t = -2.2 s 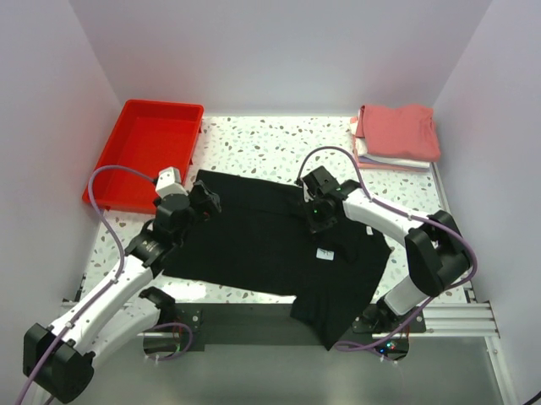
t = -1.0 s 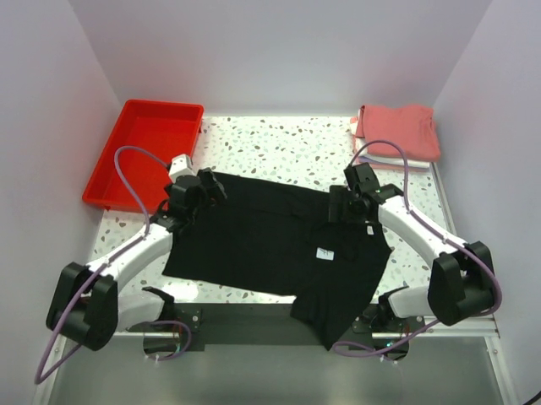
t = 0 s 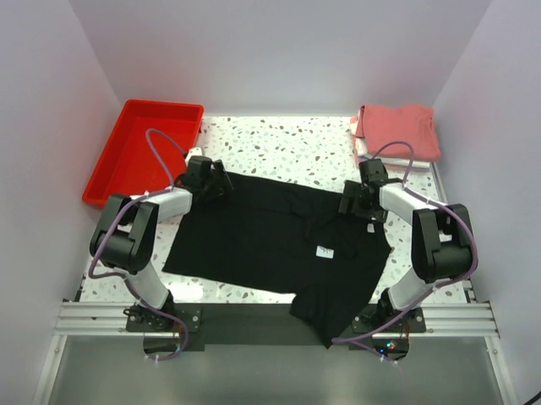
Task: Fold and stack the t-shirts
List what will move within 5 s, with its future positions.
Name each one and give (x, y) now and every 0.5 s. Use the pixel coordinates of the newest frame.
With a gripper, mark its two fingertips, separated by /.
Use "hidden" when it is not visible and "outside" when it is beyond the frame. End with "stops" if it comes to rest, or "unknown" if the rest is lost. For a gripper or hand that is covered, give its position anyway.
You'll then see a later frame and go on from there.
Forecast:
black t-shirt: (281, 243) (287, 221) (289, 219) (291, 218) (292, 217) (292, 217) (292, 217) (292, 217) (292, 217) (291, 214) (289, 206)
robot's left gripper: (205, 194)/(229, 185) (209, 181)/(232, 172) (214, 173)/(237, 166) (187, 225)/(212, 213) (177, 256)/(201, 239) (180, 254)/(191, 245) (187, 247)/(187, 247) (188, 241)/(188, 241) (188, 240)/(188, 240) (189, 240)/(189, 240) (193, 221)/(193, 221)
robot's right gripper: (344, 214)/(370, 221) (347, 189)/(372, 195) (348, 177)/(374, 181) (348, 190)/(375, 197) (346, 190)/(372, 197) (345, 192)/(371, 199) (343, 194)/(369, 200) (303, 262)/(331, 251) (331, 298)/(356, 289) (341, 276)/(341, 275) (346, 231)/(347, 231)

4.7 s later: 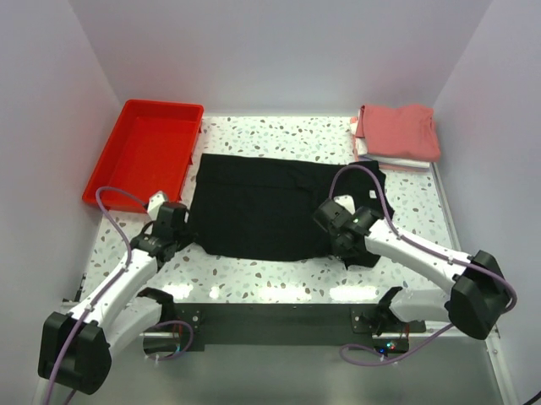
black t-shirt: (290, 211) (289, 201) (290, 197) (290, 194) stops
robot's left gripper: (190, 235)/(190, 235) (195, 207)/(195, 207) (198, 185)/(198, 185) (198, 180)/(198, 180) (191, 183)/(191, 183) (183, 187)/(205, 170) (193, 180)/(216, 165) (208, 175)/(232, 166) (180, 203)/(205, 192) (178, 210)/(204, 198) (178, 210)/(203, 198)
robot's right gripper: (344, 253)/(345, 253) (354, 215)/(355, 215) (353, 196)/(353, 196) (354, 184)/(355, 184) (356, 186)/(356, 186) (353, 177)/(355, 176) (343, 177)/(371, 174) (323, 200)/(351, 200) (321, 197)/(343, 198) (331, 196)/(338, 196) (327, 191)/(327, 191)

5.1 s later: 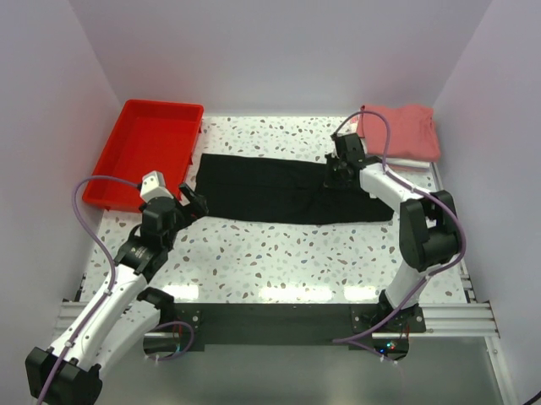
black t-shirt: (290, 191) (290, 190) (290, 190) (290, 190) (290, 197) (291, 203) (290, 206) (290, 206) (268, 214) (271, 214) (276, 215)
robot's left gripper: (177, 210)/(203, 198) (176, 211)/(202, 198) (198, 202)/(222, 193) (221, 194)/(244, 187) (211, 200)/(233, 191) (203, 234)/(226, 224) (211, 214)/(236, 207) (241, 196)/(262, 191) (230, 239)/(250, 233) (259, 260)/(278, 259) (280, 259)/(300, 265)
robot's right gripper: (325, 185)/(325, 185) (311, 176)/(333, 181) (323, 178)/(350, 183) (351, 201)/(376, 211) (362, 205)/(386, 218) (367, 198)/(392, 211) (345, 190)/(369, 201) (329, 194)/(353, 204) (291, 160)/(313, 166) (266, 144)/(286, 148) (264, 144)/(285, 145)

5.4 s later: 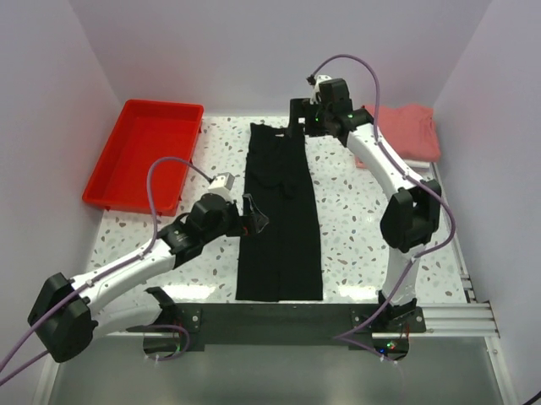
robot's left gripper: (244, 221)/(268, 220) (257, 221)/(280, 220) (262, 219)/(282, 217) (261, 219)/(281, 217) (259, 220)/(279, 218) (258, 221)/(278, 218) (258, 221)/(277, 219) (255, 221)/(276, 219) (238, 216)/(260, 215) (227, 285)/(249, 284) (234, 293)/(246, 292)
robot's right gripper: (288, 132)/(314, 130) (286, 145)/(304, 142) (282, 136)/(296, 133) (288, 141)/(292, 140) (292, 139)/(292, 139) (300, 137)/(300, 137) (311, 135)/(311, 135) (301, 133)/(324, 125) (315, 145)/(344, 144) (320, 217)/(345, 220) (319, 229)/(344, 233)

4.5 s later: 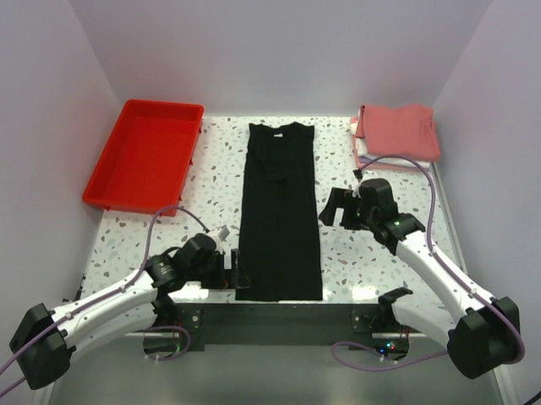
black t-shirt: (280, 213) (280, 213) (280, 213) (280, 213) (280, 213) (279, 222) (281, 210) (281, 196) (281, 186) stops
robot's left gripper: (227, 284)/(249, 283) (234, 293)/(246, 292) (242, 298)/(242, 298) (243, 297)/(243, 297) (243, 296)/(243, 296) (241, 300)/(241, 300) (255, 274)/(255, 274) (263, 214)/(263, 214) (252, 190)/(252, 190) (254, 181)/(254, 181) (245, 177)/(268, 176)
robot's right gripper: (320, 216)/(345, 219) (318, 229)/(344, 232) (317, 238)/(342, 240) (310, 292)/(330, 289) (316, 295)/(317, 295) (312, 302)/(312, 302) (309, 266)/(310, 266) (314, 214)/(314, 214) (316, 193)/(316, 193) (315, 187)/(315, 187) (299, 184)/(326, 183)

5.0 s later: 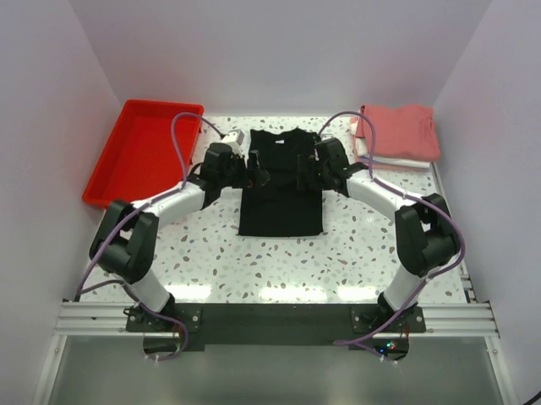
black t-shirt: (281, 184) (281, 184) (281, 184) (281, 184) (281, 184) (281, 184) (281, 184) (281, 184) (280, 186) (278, 191) (278, 205)
robot's left gripper: (245, 177)/(268, 176) (223, 194)/(246, 195) (200, 206)/(224, 203) (218, 223)/(241, 221) (233, 241)/(248, 240) (239, 237)/(249, 236) (241, 231)/(248, 230) (245, 232)/(245, 232) (244, 232)/(244, 232) (242, 233)/(242, 233) (233, 228)/(233, 228)
robot's right gripper: (299, 184)/(326, 183) (286, 200)/(310, 197) (279, 177)/(304, 174) (295, 174)/(322, 172) (314, 203)/(342, 204) (317, 204)/(345, 204) (317, 205)/(345, 206) (309, 222)/(334, 221) (312, 232)/(324, 233) (311, 234)/(311, 234) (311, 246)/(312, 246)

